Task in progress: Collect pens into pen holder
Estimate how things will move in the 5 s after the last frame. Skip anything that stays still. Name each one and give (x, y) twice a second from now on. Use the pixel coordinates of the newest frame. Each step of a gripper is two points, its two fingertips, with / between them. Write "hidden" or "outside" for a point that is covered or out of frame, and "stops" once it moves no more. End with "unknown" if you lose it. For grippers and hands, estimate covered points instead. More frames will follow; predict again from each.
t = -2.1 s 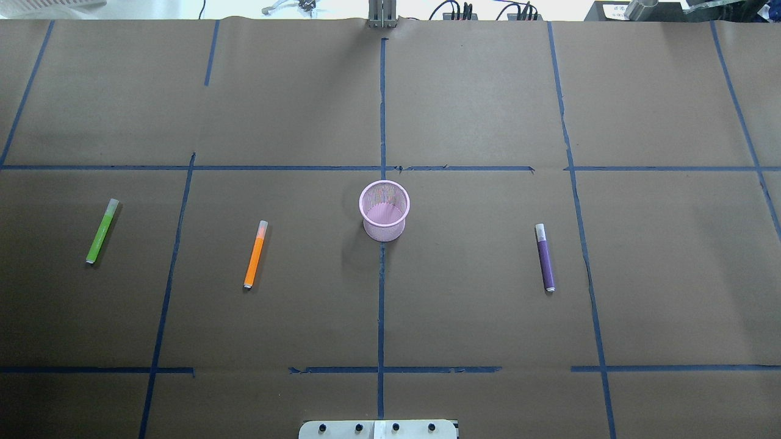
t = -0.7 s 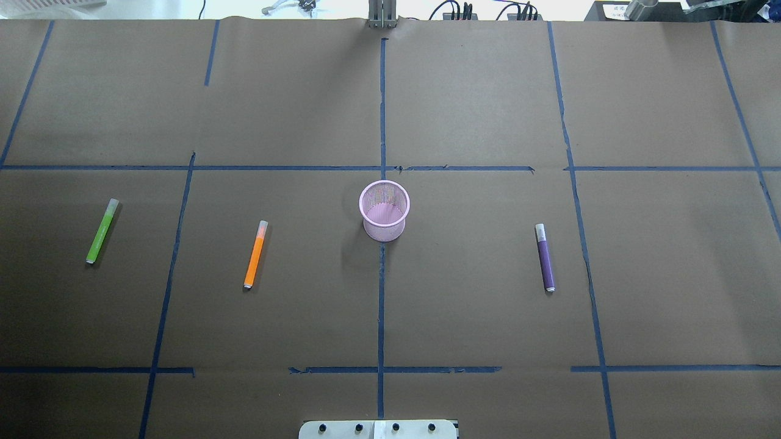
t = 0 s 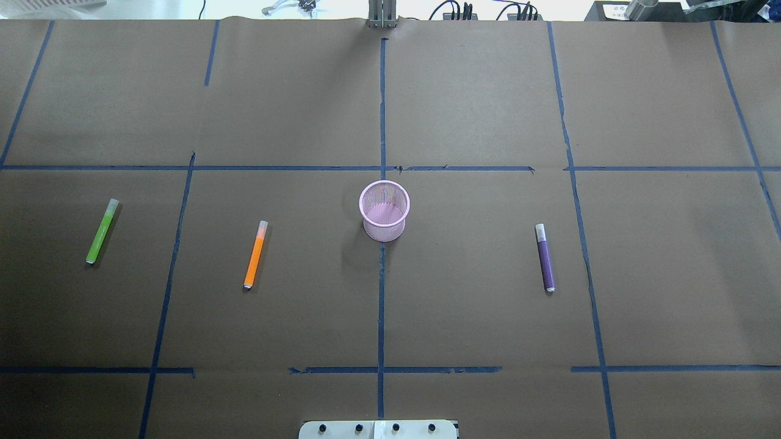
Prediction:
green pen: (103, 232) (103, 232) (103, 232) (103, 232) (103, 232) (103, 232) (102, 232) (99, 229) (128, 199) (174, 169) (261, 148)
robot's left gripper: outside (7, 196)/(43, 213) (61, 201)/(97, 215) (73, 205)/(111, 216) (87, 219)/(120, 228) (88, 222)/(119, 231) (91, 223)/(118, 231) (97, 225)/(107, 228) (118, 206)/(124, 209) (172, 157)/(179, 161) (267, 142)/(274, 147)

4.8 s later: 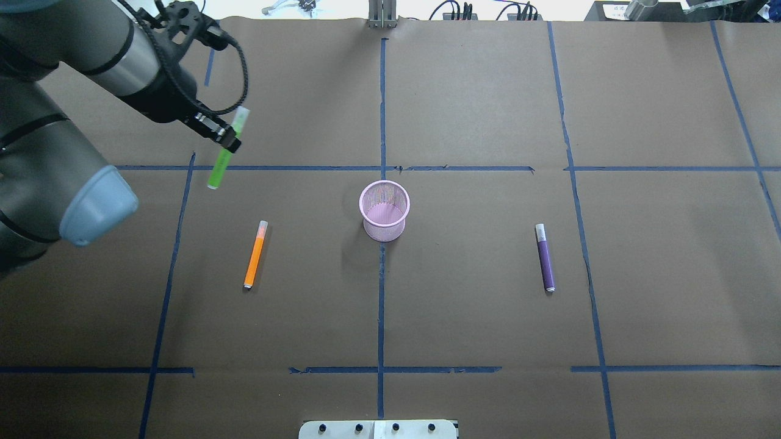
green pen: (228, 148) (336, 150) (386, 177) (388, 181) (386, 188) (386, 199) stops
robot's left gripper: (234, 142)/(241, 146) (338, 145)/(345, 151) (387, 166)/(395, 172) (385, 167)/(393, 173) (376, 164)/(401, 181) (362, 151)/(404, 178) (340, 129)/(384, 148) (327, 128)/(372, 145) stops

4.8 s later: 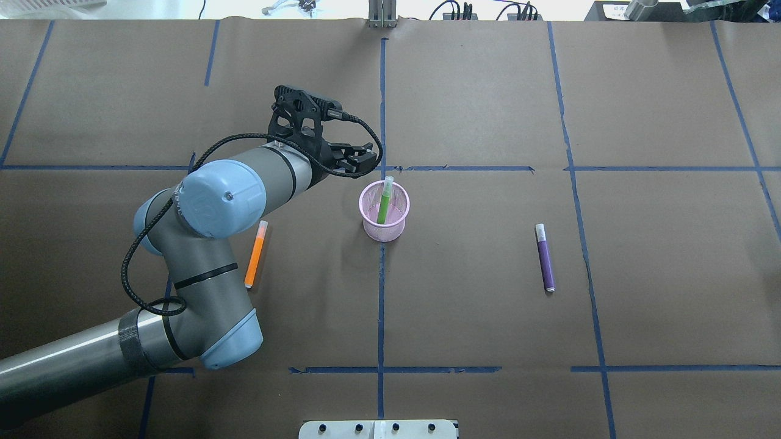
yellow pen: hidden hidden hidden hidden hidden (743, 184) (624, 159) (479, 158) (401, 169) (387, 173) (386, 176)
robot's left gripper: (324, 131)/(369, 147) (324, 130)/(369, 147) (324, 130)/(369, 147) (324, 130)/(369, 147) (325, 128)/(370, 145) (311, 125)/(356, 140) (280, 132)/(323, 144) (274, 133)/(317, 144) stops
robot's right gripper: outside outside outside outside outside (744, 182)/(752, 181) (613, 148)/(622, 146) (470, 152)/(480, 151) (394, 163)/(404, 163) (378, 159)/(387, 160) (378, 163)/(387, 164)

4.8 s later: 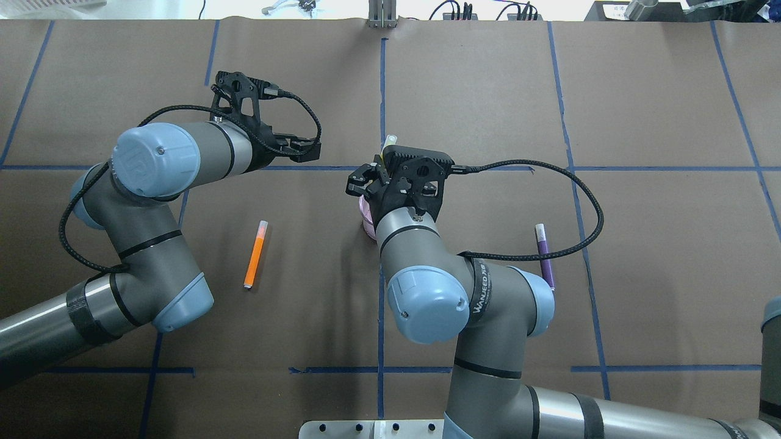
yellow pen: (386, 173) (386, 183) (387, 193) (387, 201) stops
robot's left gripper: (273, 132)/(316, 143) (274, 131)/(317, 143) (274, 131)/(317, 143) (264, 135)/(306, 145) (229, 155)/(274, 161) (217, 204)/(263, 207) (225, 227)/(267, 239) (229, 233)/(269, 244) (238, 240)/(275, 247) (246, 249)/(275, 254) (255, 251)/(266, 254)
robot's right gripper: (378, 159)/(388, 161) (378, 171)/(387, 172) (368, 169)/(399, 175) (393, 160)/(433, 171) (448, 145)/(484, 157) (480, 120)/(523, 131) (503, 113)/(551, 123) (520, 118)/(567, 127) (524, 119)/(571, 127) stops

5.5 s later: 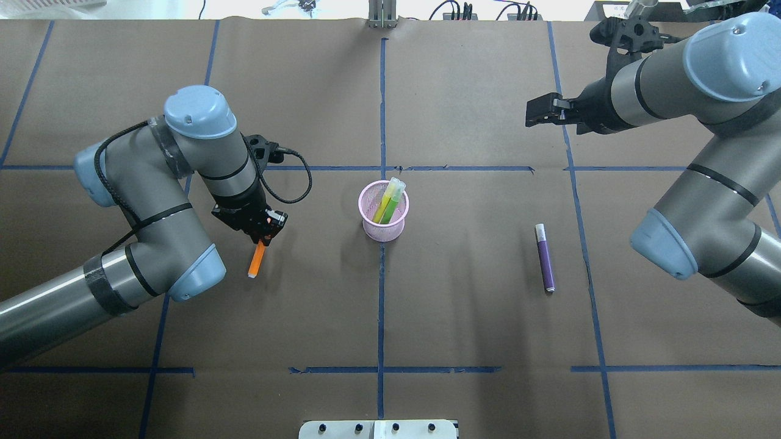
orange pen: (261, 244) (302, 200) (357, 165) (387, 169) (391, 173) (383, 182) (378, 196) stops
robot's left gripper: (261, 240)/(268, 242) (301, 194)/(309, 196) (351, 161)/(360, 162) (384, 168)/(393, 167) (388, 172)/(396, 171) (379, 176)/(388, 175) (362, 177)/(404, 174) (354, 160)/(402, 153) (317, 140)/(363, 129) (287, 132)/(332, 118) (283, 130)/(328, 116)
robot's right gripper: (529, 122)/(576, 130) (532, 124)/(578, 132) (533, 125)/(580, 133) (534, 125)/(581, 133) (536, 126)/(583, 134) (536, 126)/(583, 134) (537, 127)/(584, 135) (537, 140)/(584, 148) (525, 186)/(570, 195) (519, 233)/(561, 239) (525, 257)/(559, 261)

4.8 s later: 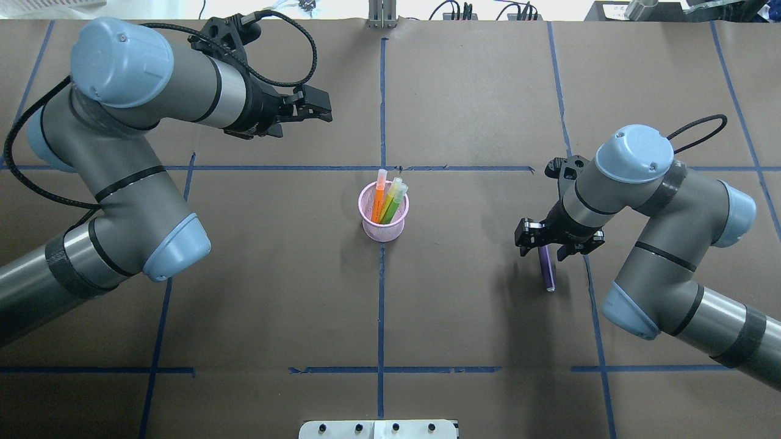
purple pen: (545, 257) (545, 257) (545, 257) (545, 257) (543, 256) (533, 250) (518, 240) (464, 200) (417, 171) (393, 170) (391, 176)
robot's left gripper: (284, 131)/(329, 116) (280, 131)/(324, 116) (278, 129)/(323, 114) (277, 129)/(322, 115) (276, 130)/(320, 116) (275, 129)/(319, 115) (275, 128)/(319, 114) (273, 121)/(318, 106) (269, 121)/(314, 107) stops
robot's right gripper: (522, 253)/(558, 258) (533, 260)/(566, 262) (528, 255)/(559, 256) (529, 253)/(557, 253) (531, 254)/(558, 254) (539, 255)/(548, 255) (516, 239)/(524, 239) (461, 194)/(470, 193) (409, 164)/(418, 163) (382, 164)/(391, 163) (379, 168)/(389, 168)

